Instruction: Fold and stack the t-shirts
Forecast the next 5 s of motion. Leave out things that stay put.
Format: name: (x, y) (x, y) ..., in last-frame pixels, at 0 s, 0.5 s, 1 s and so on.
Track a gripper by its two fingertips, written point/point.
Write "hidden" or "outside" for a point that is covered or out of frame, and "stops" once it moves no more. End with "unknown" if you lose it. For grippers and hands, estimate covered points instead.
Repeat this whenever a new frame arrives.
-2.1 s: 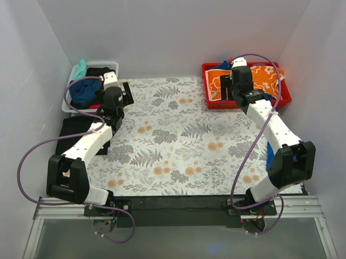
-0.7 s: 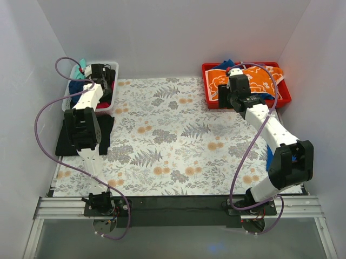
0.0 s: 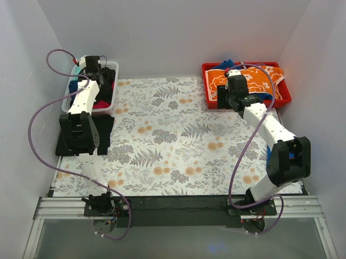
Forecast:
black t-shirt: (104, 85) (103, 63) (127, 76) (179, 125) (188, 134) stops
robot's left gripper: (99, 87)/(100, 86) (101, 49)/(102, 48) (112, 19)/(113, 19) (186, 92)/(189, 93) (154, 109)/(166, 109) (138, 128)/(144, 126) (135, 123)/(141, 121) (137, 118)/(142, 116) (139, 119)/(145, 117) (138, 119)/(143, 117) (137, 120)/(142, 118)
robot's right gripper: (220, 103)/(231, 102) (218, 104)/(229, 103) (218, 103)/(229, 102) (228, 95)/(242, 96) (221, 108)/(240, 106) (204, 121)/(221, 118) (197, 129)/(213, 124) (196, 131)/(213, 126) stops

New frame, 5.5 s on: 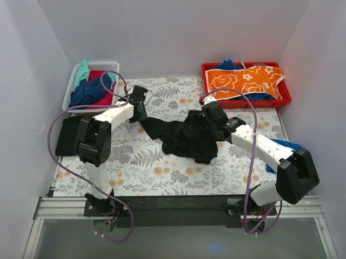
black t-shirt: (188, 134) (188, 134) (188, 134) (187, 134) (181, 131) (172, 126) (163, 124) (162, 123) (163, 118) (175, 96) (189, 110)
robot's left gripper: (136, 121)/(142, 119) (137, 120)/(144, 118) (138, 122)/(145, 120) (141, 120)/(144, 119) (141, 120)/(142, 120) (129, 88)/(130, 87) (127, 88)/(128, 87) (127, 94)/(128, 93) (113, 77)/(114, 76) (82, 52)/(83, 51) (65, 49)/(66, 48)
robot's right gripper: (196, 131)/(213, 127) (197, 132)/(213, 128) (198, 131)/(215, 127) (199, 131)/(216, 127) (200, 133)/(217, 129) (193, 141)/(206, 136) (178, 132)/(190, 127) (179, 134)/(182, 133) (195, 116)/(195, 116) (228, 73)/(228, 73) (252, 59)/(252, 59)

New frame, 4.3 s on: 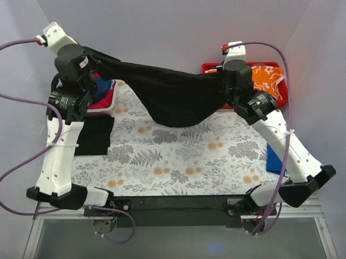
black t-shirt: (170, 91) (185, 105) (187, 118) (186, 119) (185, 119) (185, 119) (185, 119) (186, 120) (167, 105) (159, 97) (158, 99)
robot's left gripper: (84, 53)/(85, 52) (62, 51)/(63, 50) (126, 98)/(127, 97) (124, 103)/(125, 103) (123, 108)/(123, 108) (122, 110)/(123, 110) (120, 113)/(121, 112) (117, 111)/(117, 110) (100, 60)/(100, 59) (75, 35)/(77, 34) (47, 38)/(48, 38)
robot's right gripper: (226, 75)/(226, 75) (252, 60)/(252, 60) (203, 74)/(204, 74) (198, 88)/(213, 85) (194, 160)/(204, 155) (192, 166)/(201, 162) (192, 167)/(198, 164) (207, 164)/(207, 164) (226, 94)/(226, 94) (245, 79)/(245, 79) (255, 78)/(255, 78)

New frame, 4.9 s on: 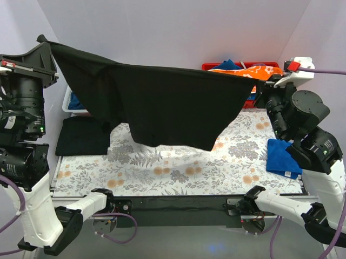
black t-shirt: (156, 98) (172, 107) (173, 62) (163, 65) (161, 91) (169, 74) (159, 86) (159, 128) (171, 149) (171, 138) (173, 139)
robot's left gripper: (46, 40)/(47, 39) (104, 35)/(105, 34) (91, 9)/(92, 8) (60, 3)/(62, 2) (73, 5)/(74, 4) (75, 11)/(76, 11) (43, 32)/(45, 31) (96, 42)/(97, 41) (132, 91)/(133, 90) (133, 85)/(133, 84) (127, 97)/(128, 96)
robot's right gripper: (257, 79)/(257, 79) (249, 68)/(249, 68) (255, 35)/(255, 35) (260, 48)/(260, 48) (258, 48)/(258, 48) (260, 48)/(260, 48) (273, 72)/(273, 72) (255, 85)/(255, 85) (229, 108)/(229, 108) (228, 106)/(228, 106) (237, 114)/(237, 114)

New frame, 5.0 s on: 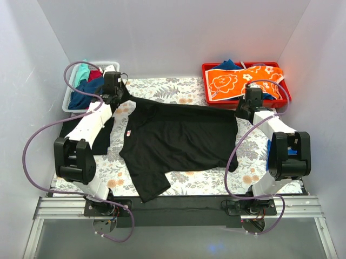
black t-shirt: (173, 139) (173, 146) (173, 146) (173, 146) (172, 145) (171, 141) (170, 138) (170, 138) (170, 138) (169, 138) (165, 137)
robot's left gripper: (127, 95)/(128, 95) (127, 127)/(128, 127) (123, 132)/(130, 128) (136, 111)/(137, 110) (134, 112)/(135, 112) (126, 107)/(126, 106) (123, 102)/(125, 101) (133, 131)/(134, 131) (132, 144)/(133, 144) (131, 146)/(132, 145) (123, 145)/(124, 144)
robot's right gripper: (238, 113)/(238, 113) (236, 126)/(236, 126) (235, 130)/(240, 132) (228, 120)/(232, 122) (221, 118)/(224, 119) (220, 114)/(222, 115) (226, 105)/(231, 106) (229, 149)/(232, 150) (230, 159)/(230, 159) (229, 160)/(229, 160) (233, 155)/(233, 155)

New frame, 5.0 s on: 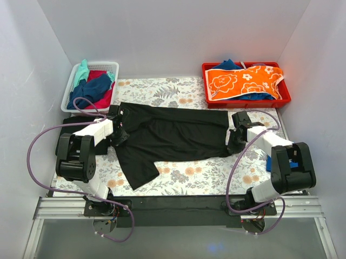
black t-shirt: (165, 137) (164, 137) (164, 137) (164, 137) (167, 142) (171, 146) (172, 148) (173, 147) (182, 140) stops
robot's left gripper: (123, 145)/(124, 144) (122, 145)/(123, 145) (119, 140)/(121, 139) (122, 150)/(122, 150) (119, 154)/(120, 153) (117, 153)/(118, 152) (119, 147)/(120, 147) (122, 144)/(123, 144) (128, 127)/(129, 127) (137, 114)/(138, 114) (137, 114)/(138, 114)
robot's right gripper: (230, 153)/(230, 153) (241, 160)/(241, 160) (222, 157)/(229, 159) (224, 159)/(224, 159) (228, 138)/(228, 138) (229, 174)/(235, 175) (227, 153)/(233, 155) (220, 140)/(226, 141) (225, 123)/(230, 124) (197, 112)/(202, 112) (169, 126)/(173, 125)

